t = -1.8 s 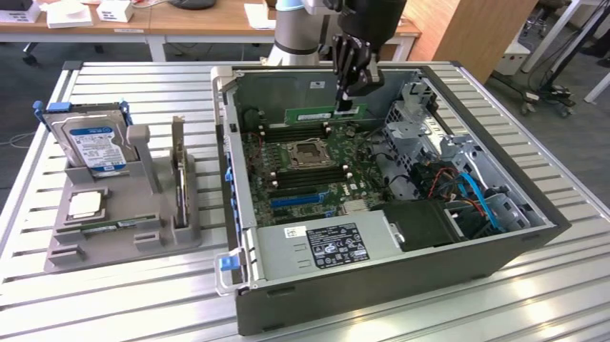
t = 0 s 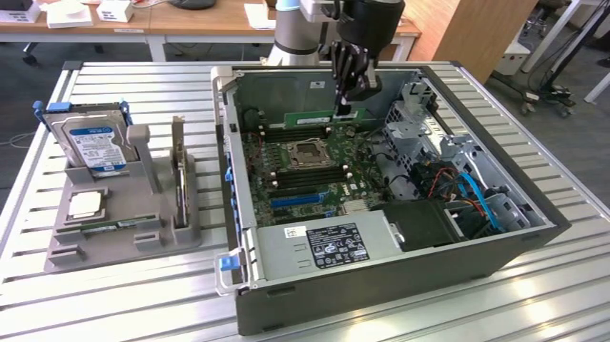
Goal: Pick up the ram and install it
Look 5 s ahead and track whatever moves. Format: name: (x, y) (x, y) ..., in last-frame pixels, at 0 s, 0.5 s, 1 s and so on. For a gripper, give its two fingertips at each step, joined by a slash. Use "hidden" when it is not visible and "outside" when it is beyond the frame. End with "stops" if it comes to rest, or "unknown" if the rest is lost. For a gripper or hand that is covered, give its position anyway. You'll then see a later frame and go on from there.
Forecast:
green RAM stick: (324, 119) (324, 120) (324, 121) (323, 121) (323, 122) (322, 125) (321, 129) (321, 131) stops
gripper: (340, 111)/(340, 112) (339, 113)/(339, 113) (339, 113)/(339, 114) (339, 114)/(339, 115) (339, 115)/(339, 115) (338, 118)/(338, 118) (337, 122)/(337, 122) (336, 124)/(336, 125) (336, 126)/(336, 127) stops

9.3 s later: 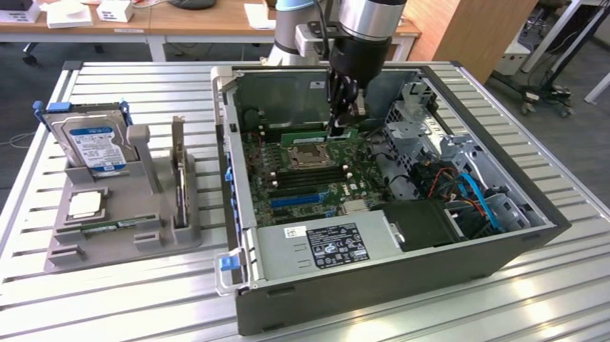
green RAM stick: (319, 137) (320, 139) (320, 140) (320, 142) (320, 144) (320, 146) (319, 148) (319, 151) (319, 153) stops
gripper: (334, 132)/(334, 133) (334, 133)/(334, 134) (335, 135)/(335, 135) (335, 136)/(336, 136) (335, 138)/(335, 138) (334, 141)/(334, 141) (333, 143)/(334, 143) (333, 145)/(333, 146) (332, 147)/(333, 148) stops

